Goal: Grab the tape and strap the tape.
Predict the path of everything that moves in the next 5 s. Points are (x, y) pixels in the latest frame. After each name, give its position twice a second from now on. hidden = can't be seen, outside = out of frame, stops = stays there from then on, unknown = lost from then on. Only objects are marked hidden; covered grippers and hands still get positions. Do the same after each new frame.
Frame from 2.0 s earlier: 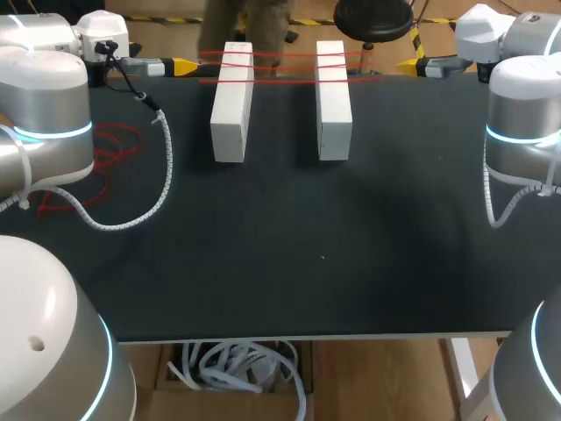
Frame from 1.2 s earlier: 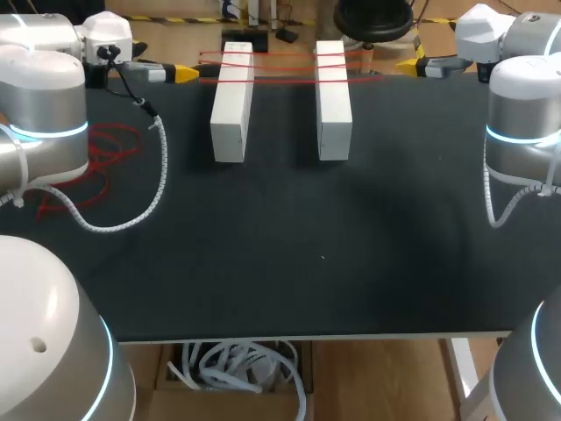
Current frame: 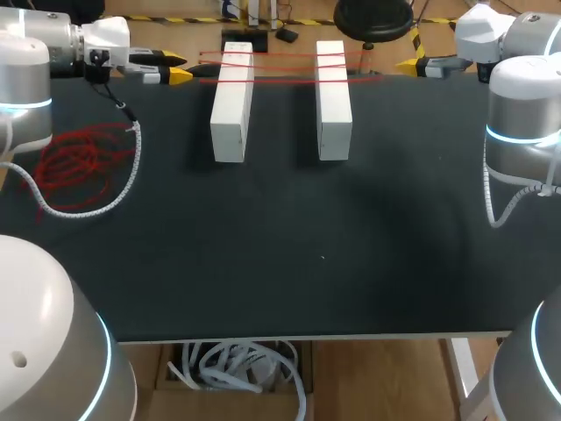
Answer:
robot's left gripper: (182, 68) (186, 70) (190, 70) (192, 73) (195, 80) (199, 80) stops

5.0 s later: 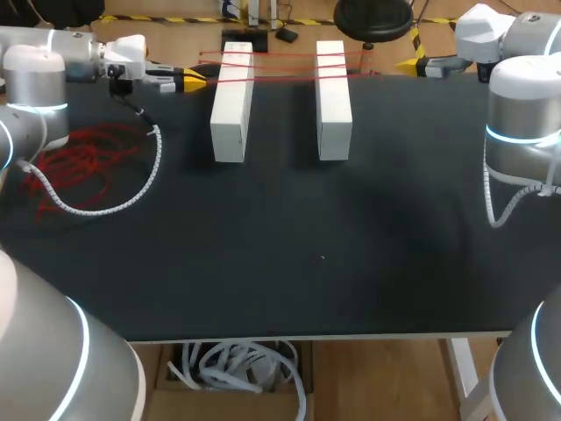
short red cord: (289, 79) (289, 79) (294, 68) (298, 53) (302, 36) (314, 22) (338, 8) (349, 3) (346, 4) (356, 3) (363, 3)
robot's left gripper: (200, 81) (199, 72) (202, 47) (214, 24) (219, 15) (222, 12) outside outside outside outside outside

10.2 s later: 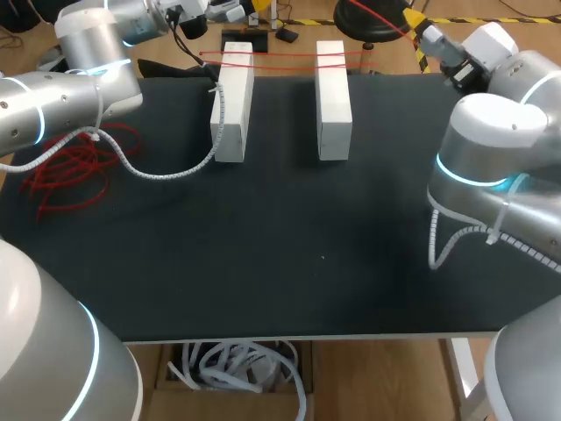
robot's right gripper: (426, 41) (435, 40) (438, 31) (441, 24) (439, 21) (437, 19) (432, 19) (434, 28) (435, 33) (436, 36) (439, 38)

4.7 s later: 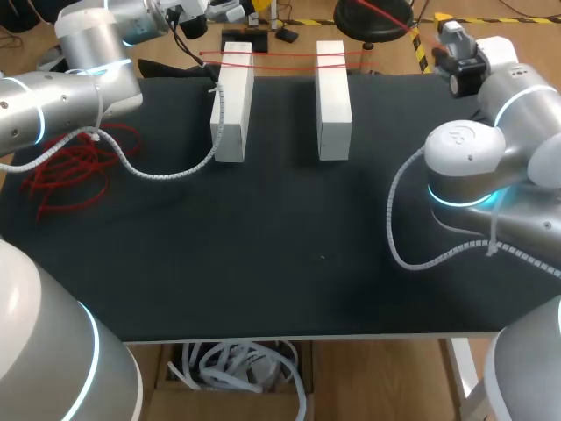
short red cord: (363, 3) (365, 2) (365, 2) (363, 7) (362, 10) (362, 10) (361, 18) (362, 21) (365, 29) (367, 39) (369, 47)

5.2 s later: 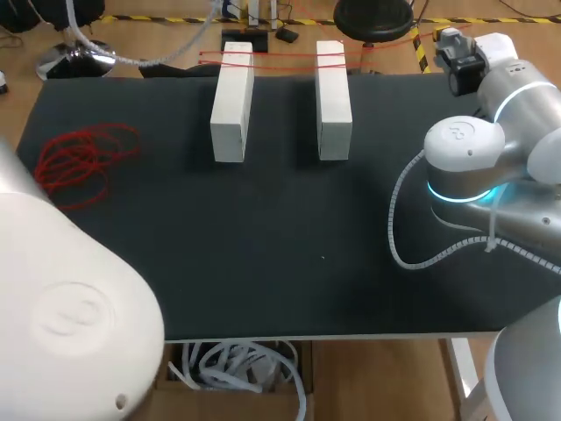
short red cord: (369, 49) (369, 58) (369, 64) (371, 64) (372, 65) (373, 65) (373, 65) (373, 64) (374, 63) (376, 61) (378, 60)
robot's right gripper: (437, 36) (437, 36) (437, 36) (437, 36) (438, 36) (438, 36) (438, 36) (446, 36) (447, 32) (455, 34) (455, 33)

